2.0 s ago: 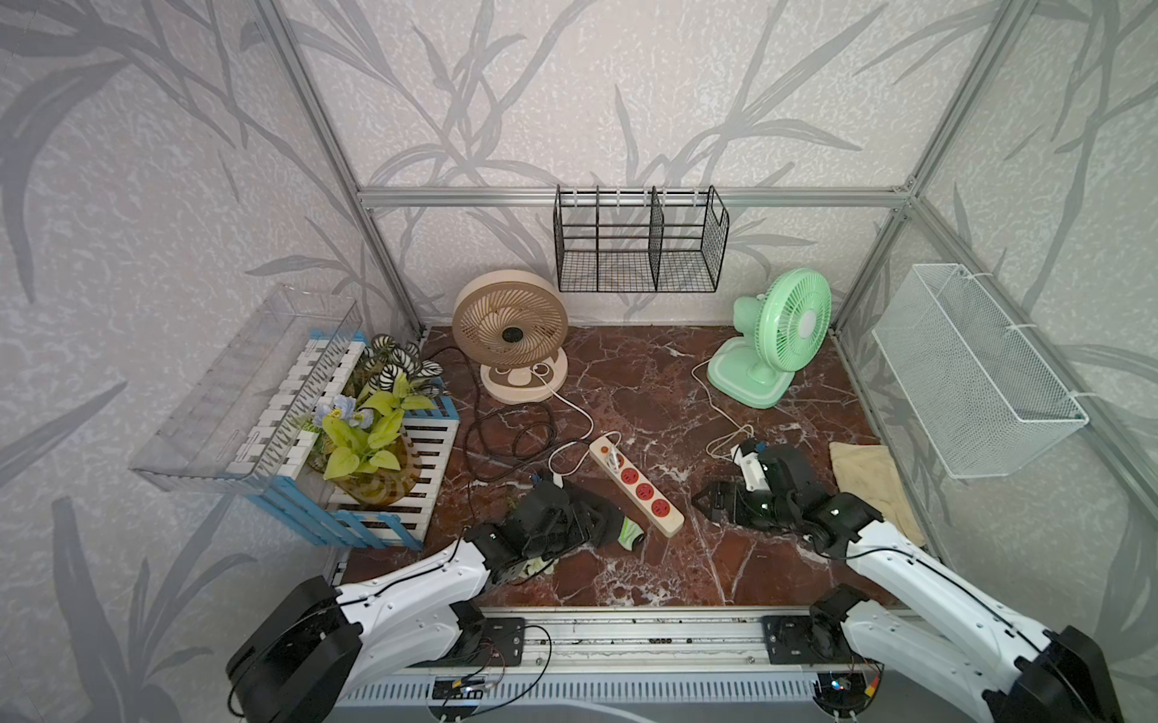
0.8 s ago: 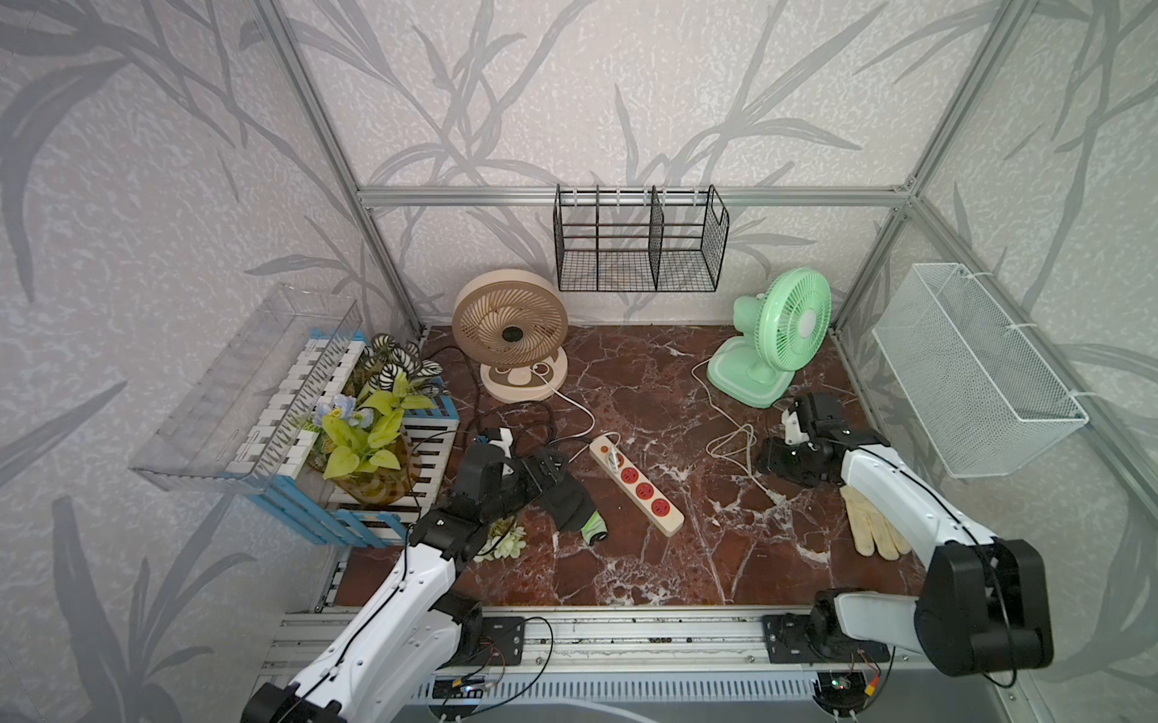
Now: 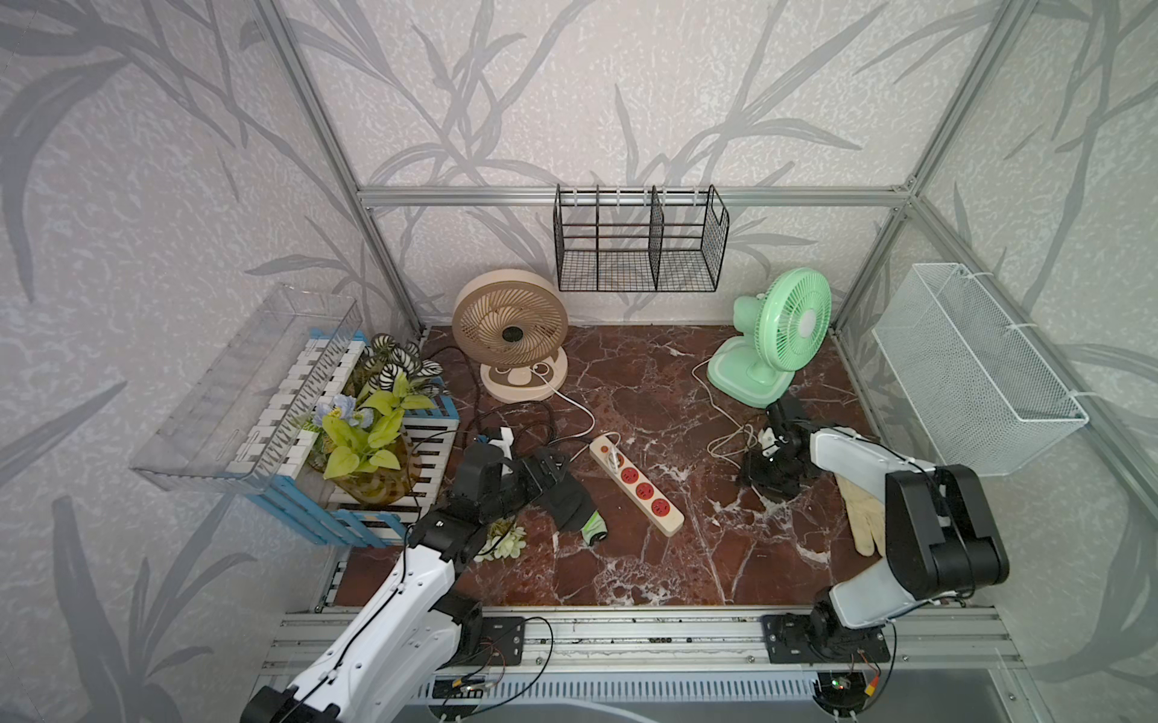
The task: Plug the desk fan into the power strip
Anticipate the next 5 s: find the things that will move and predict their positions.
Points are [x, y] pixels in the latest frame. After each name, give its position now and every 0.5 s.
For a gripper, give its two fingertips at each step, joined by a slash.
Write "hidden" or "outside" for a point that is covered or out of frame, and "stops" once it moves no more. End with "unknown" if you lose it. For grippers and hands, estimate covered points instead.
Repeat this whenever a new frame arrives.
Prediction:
white fan plug: hidden hidden hidden hidden hidden hidden [713, 483] [706, 479] [699, 475] [691, 470] [682, 462]
left gripper: [566, 477]/[550, 450] [566, 477]/[550, 450] [568, 478]/[551, 451] [568, 480]/[552, 452] [569, 481]/[553, 452] [580, 483]/[571, 455] [597, 486]/[599, 461] [628, 489]/[631, 467] [659, 493]/[664, 473] [683, 493]/[688, 476] [676, 484]/[679, 468]
right gripper: [738, 483]/[746, 459] [727, 492]/[733, 466] [722, 486]/[728, 468] [716, 484]/[720, 468] [710, 482]/[713, 467] [709, 471]/[712, 458] [713, 454]/[715, 445] [713, 450]/[715, 441] [713, 447]/[716, 438] [712, 444]/[715, 435] [706, 440]/[709, 431]

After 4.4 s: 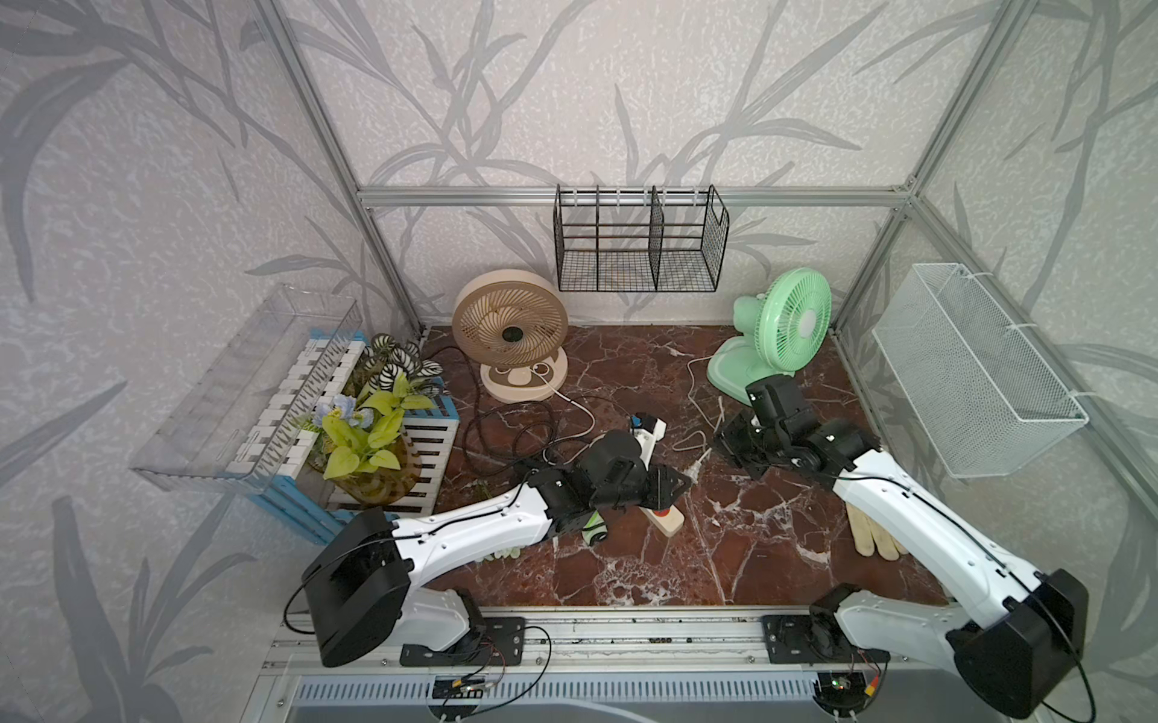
white fan plug: [693, 472] [684, 463] [675, 455] [672, 455] [678, 468] [677, 477] [675, 484] [673, 489] [668, 494] [664, 497] [660, 501]
left gripper: [684, 495]/[689, 477] [677, 486]/[681, 470] [670, 476]/[673, 462] [668, 475]/[669, 463] [674, 487]/[671, 474] [676, 490]/[667, 478] [674, 498]/[666, 483] [671, 503]/[661, 487] [667, 508]/[655, 490] stops
right gripper: [713, 445]/[717, 436] [707, 440]/[710, 432] [702, 436]/[704, 429] [695, 441]/[697, 433] [688, 459]/[689, 448] [683, 473]/[684, 464] [677, 480]/[678, 472] [673, 485]/[673, 479] [670, 491]/[670, 485] [667, 497]/[667, 491] [664, 502]/[664, 495]

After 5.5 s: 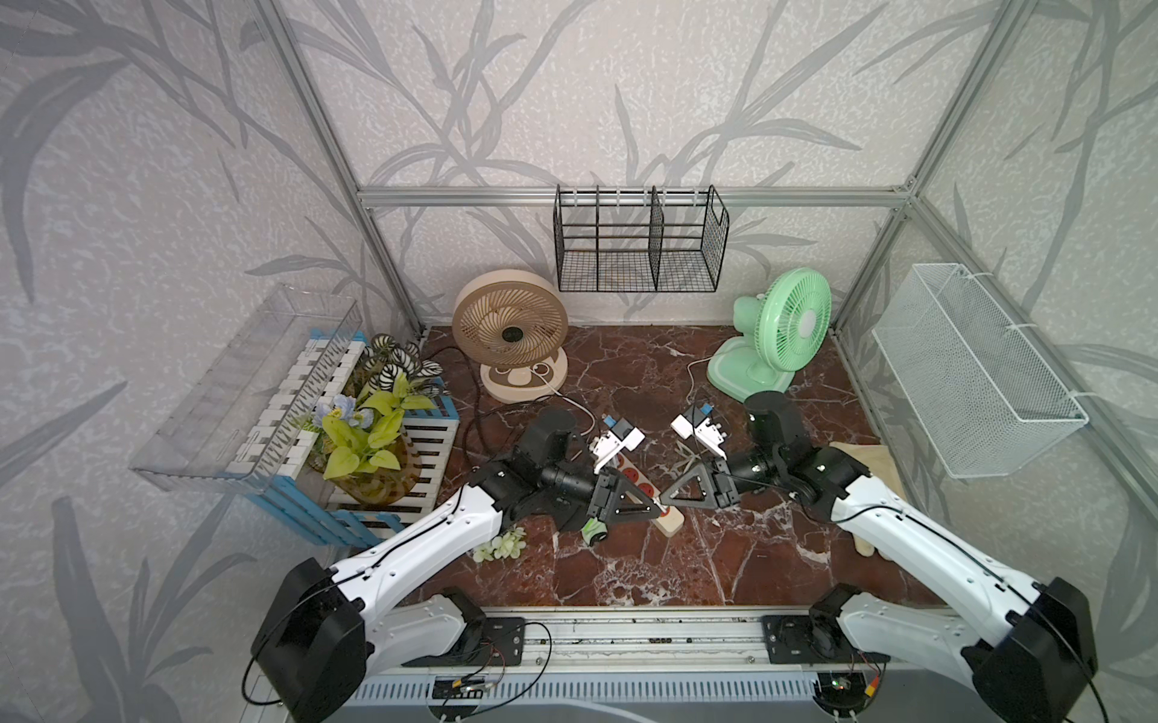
white fan plug: [659, 501] [683, 486] hidden hidden hidden hidden hidden hidden hidden hidden hidden
left gripper: [660, 513]/[651, 499] [629, 493]/[633, 478] [607, 485]/[608, 467] [589, 486]/[579, 462] [578, 487]/[561, 460] stops
right gripper: [660, 502]/[662, 495] [681, 491]/[682, 484] [691, 480]/[691, 472] [695, 469]/[695, 461] [686, 471]/[686, 462] [660, 492]/[660, 483] [649, 496]/[649, 486] stops

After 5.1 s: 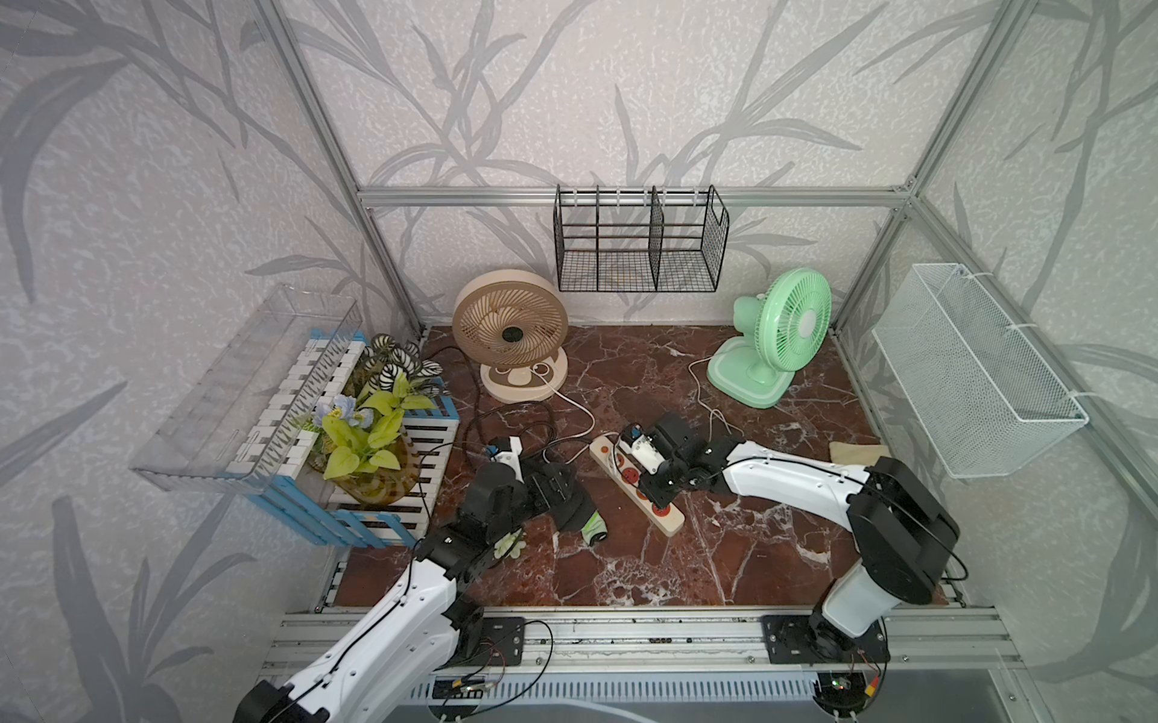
left gripper: [574, 492]/[557, 465] [572, 492]/[556, 465] [572, 493]/[555, 466] [572, 496]/[555, 469] [573, 496]/[556, 469] [575, 492]/[559, 465] [576, 481]/[560, 455] [583, 468]/[570, 441] [602, 453]/[596, 427] [577, 445]/[564, 419] [540, 442]/[510, 422]
right gripper: [640, 493]/[640, 484] [635, 498]/[635, 488] [631, 502]/[630, 491] [630, 505]/[628, 494] [630, 505]/[628, 495] [637, 509]/[631, 494] [655, 520]/[642, 497] [682, 513]/[664, 488] [712, 486]/[696, 458] [743, 465]/[733, 437] [769, 453]/[767, 424]

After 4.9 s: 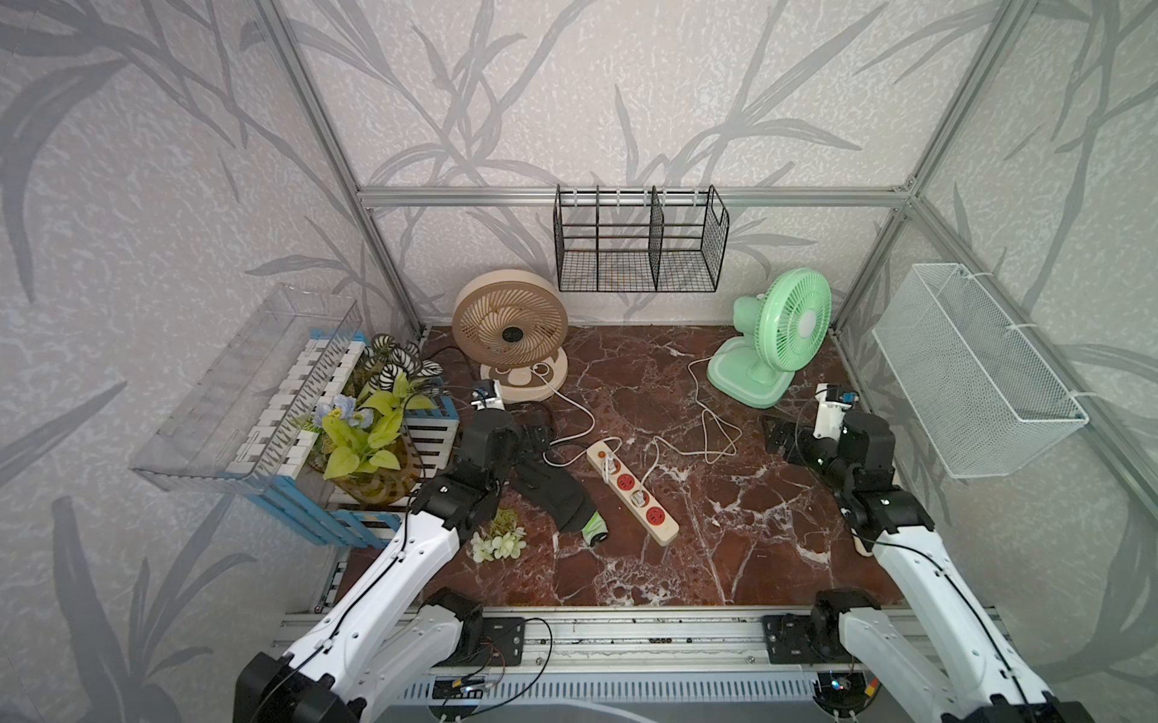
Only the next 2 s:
left gripper: [548, 439]/[527, 414] [508, 455]/[445, 455] [505, 451]/[441, 451] stops

